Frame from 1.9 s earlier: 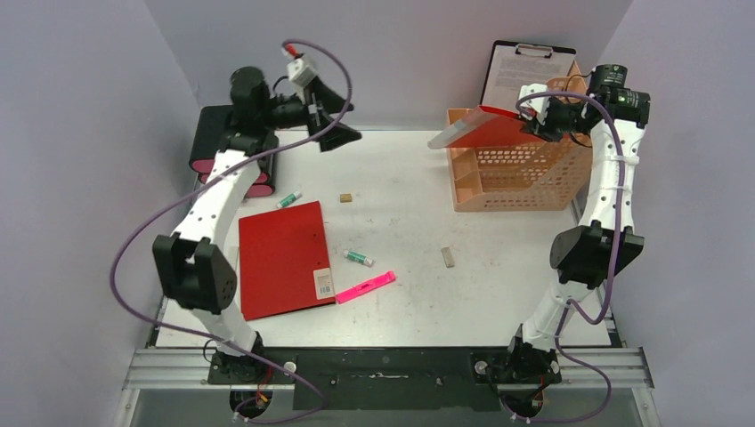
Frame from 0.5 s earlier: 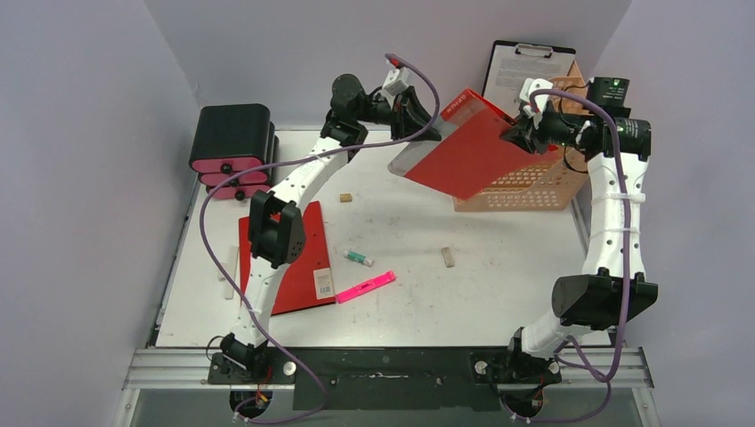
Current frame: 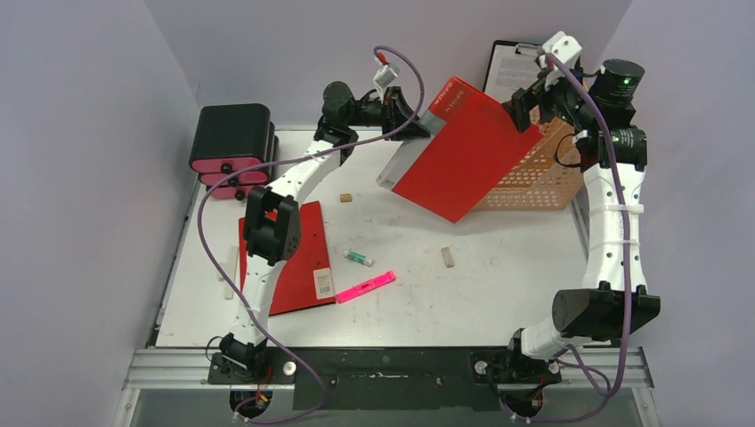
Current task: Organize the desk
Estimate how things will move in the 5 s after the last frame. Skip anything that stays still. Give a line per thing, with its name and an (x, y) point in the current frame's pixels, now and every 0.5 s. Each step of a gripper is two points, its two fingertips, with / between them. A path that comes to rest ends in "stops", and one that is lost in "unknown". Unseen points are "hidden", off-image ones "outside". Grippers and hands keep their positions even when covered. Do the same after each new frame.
red file with grey spine: (460, 150) (432, 138) (421, 128) (419, 126) (422, 113) (437, 106) (454, 122) (458, 134) (460, 142) stops
orange mesh file rack: (523, 152) (525, 152) (525, 152) (523, 152) (496, 160) (470, 178) stops
black clipboard with paper: (525, 92) (525, 92) (525, 92) (523, 92) (491, 105) hidden (458, 119) stops
robot's left gripper: (431, 130)/(430, 132) (401, 120)/(401, 122) (387, 112)/(387, 114) (385, 110)/(385, 112) (384, 100)/(384, 102) (396, 95)/(396, 98) (421, 111)/(421, 113) (431, 121)/(431, 124) (433, 126)/(433, 129) (432, 130)/(432, 138) (409, 138)/(409, 148)
robot's right gripper: (504, 104)/(539, 75) (577, 89)/(621, 84) (592, 110)/(622, 110) (584, 114)/(587, 113) (555, 125)/(558, 124) (527, 133)/(530, 133) (527, 133)/(529, 133) (524, 134)/(529, 134) (529, 111)/(562, 97) (467, 128)/(487, 95) (473, 122)/(484, 99)

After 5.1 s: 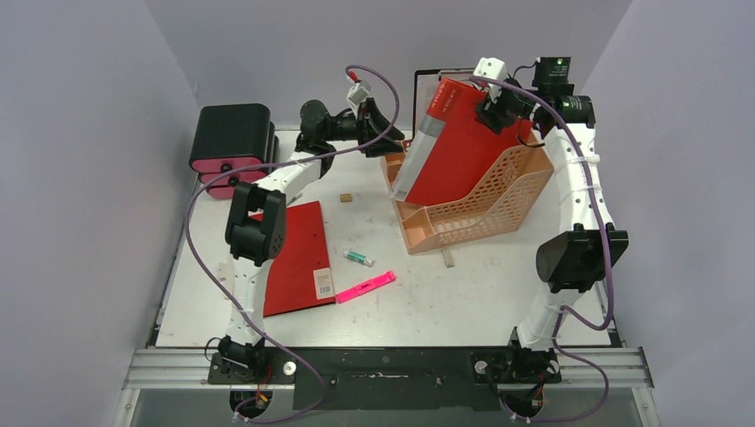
red file with grey spine: (461, 147) (461, 146) (462, 136) (464, 138) (466, 143) (474, 144) (480, 143) (478, 150) stops
robot's left gripper: (405, 137)/(404, 148) (398, 161)/(396, 169) (398, 167)/(397, 170) (399, 166)/(399, 171) (393, 148)/(393, 156) (417, 173)/(417, 176) (426, 178)/(426, 179) (423, 178)/(424, 180) (389, 149)/(399, 164) (315, 146)/(335, 164) (257, 191)/(286, 208)
robot's right gripper: (475, 118)/(484, 100) (478, 108)/(482, 101) (477, 103)/(482, 95) (478, 107)/(481, 100) (484, 119)/(486, 112) (491, 117)/(494, 109) (495, 113)/(498, 106) (488, 132)/(494, 117) (483, 131)/(504, 92) (461, 141)/(483, 104) (380, 174)/(396, 142)

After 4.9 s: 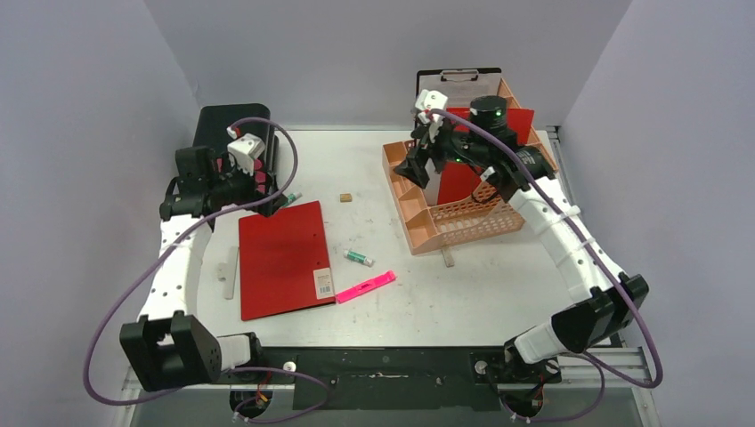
red folder with white label: (285, 259) (285, 259) (285, 258) (285, 257) (284, 256) (280, 251) (272, 241) (270, 233) (268, 228) stops
green and white glue stick: (289, 199) (289, 199) (289, 199) (288, 198) (287, 197) (284, 192) (281, 187) (279, 182) hidden hidden hidden
robot's left gripper: (260, 184)/(287, 198) (288, 233)/(307, 262) (307, 266)/(315, 300) (311, 274)/(314, 309) (309, 266)/(314, 300) (305, 271)/(308, 293) (302, 274)/(303, 282) (300, 254)/(300, 255) (295, 233)/(295, 234) (293, 225)/(299, 251) (304, 228)/(311, 266)
robot's right gripper: (394, 169)/(410, 135) (345, 187)/(360, 164) (325, 181)/(340, 167) (317, 196)/(329, 183) (310, 214)/(319, 200) (310, 225)/(314, 212) (308, 236)/(311, 225) (312, 240)/(317, 236) (309, 225)/(308, 227) stops

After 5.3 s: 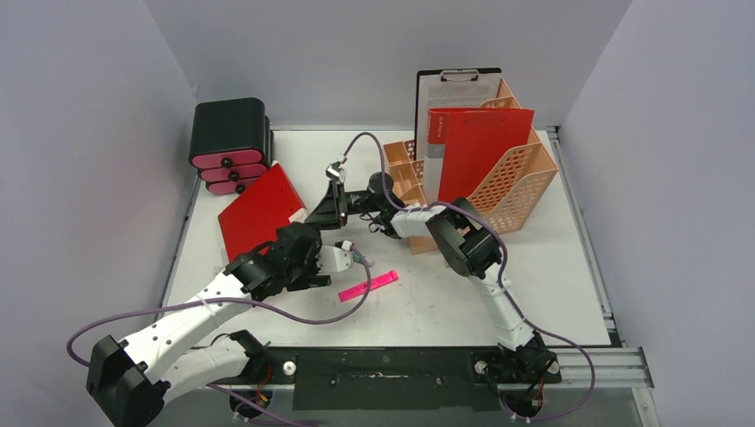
red folder with white label: (268, 221) (270, 221) (273, 221) (276, 218) (282, 222) (286, 230) (284, 223) (287, 223) (293, 226) stops
robot's left gripper: (294, 233)/(301, 269) (284, 233)/(284, 234) (284, 224)/(285, 226) (290, 215)/(291, 217) (296, 214)/(296, 216) (297, 231)/(297, 233) (305, 222)/(305, 224) (307, 220)/(308, 221) (312, 215)/(312, 217) (314, 210)/(317, 218) (304, 193)/(320, 227)
robot's right gripper: (304, 224)/(305, 227) (305, 218)/(306, 221) (312, 217)/(310, 221) (344, 191)/(335, 189) (353, 189)/(341, 183) (358, 200)/(346, 196) (358, 177)/(350, 176) (369, 179)/(377, 149) (360, 238)/(347, 205) (339, 220)/(336, 207) (334, 216)/(331, 197)

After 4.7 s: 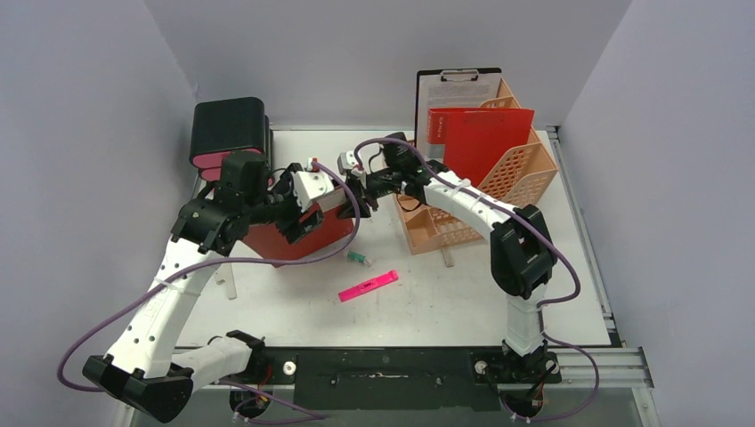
red folder with white label: (295, 230) (296, 231) (298, 224) (301, 216) (301, 214) (298, 217) (294, 218) (289, 219) (284, 219) (284, 218) (268, 184)
robot's left gripper: (309, 198)/(320, 224) (301, 191)/(318, 227) (291, 187)/(311, 222) (281, 173)/(304, 209) (269, 144)/(300, 181) (281, 146)/(308, 179) (287, 146)/(309, 177) (306, 169)/(310, 180) (307, 181)/(307, 182) (300, 177)/(301, 178) (267, 128)/(269, 129)
robot's right gripper: (336, 216)/(334, 206) (332, 214)/(329, 196) (328, 205)/(326, 197) (321, 194)/(320, 185) (326, 200)/(325, 192) (326, 205)/(324, 197) (324, 207)/(322, 199) (326, 208)/(324, 200) (327, 213)/(320, 191) (326, 214)/(318, 187) (323, 193)/(318, 160)

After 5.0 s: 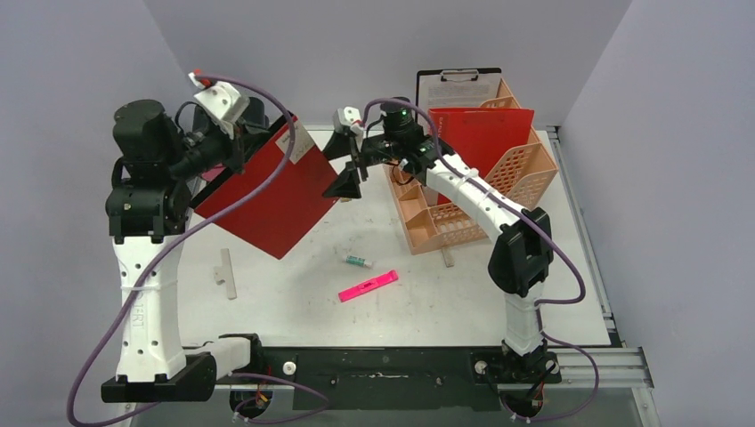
red folder with white label: (269, 186) (251, 133) (252, 134) (259, 126) (272, 128) (278, 135) (292, 145) (329, 162) (368, 170) (406, 178) (420, 165)
green and white glue stick: hidden (297, 168) hidden hidden hidden hidden hidden hidden hidden (314, 184) (319, 188)
robot's left gripper: (268, 129)/(269, 130) (230, 73)/(232, 73) (229, 62)/(230, 63) (227, 51)/(228, 52) (229, 48)/(230, 48) (239, 62)/(240, 63) (234, 62)/(239, 66) (183, 56)/(210, 67) (173, 75)/(210, 94) (219, 95)/(255, 119) (257, 116)/(289, 143)
robot's right gripper: (323, 194)/(317, 161) (369, 134)/(369, 115) (348, 158)/(349, 150) (348, 169)/(340, 156) (344, 175)/(333, 163) (338, 171)/(328, 163) (350, 162)/(343, 156) (376, 157)/(375, 155) (380, 139)/(381, 135) (405, 164)/(407, 160) (418, 145)/(420, 140)

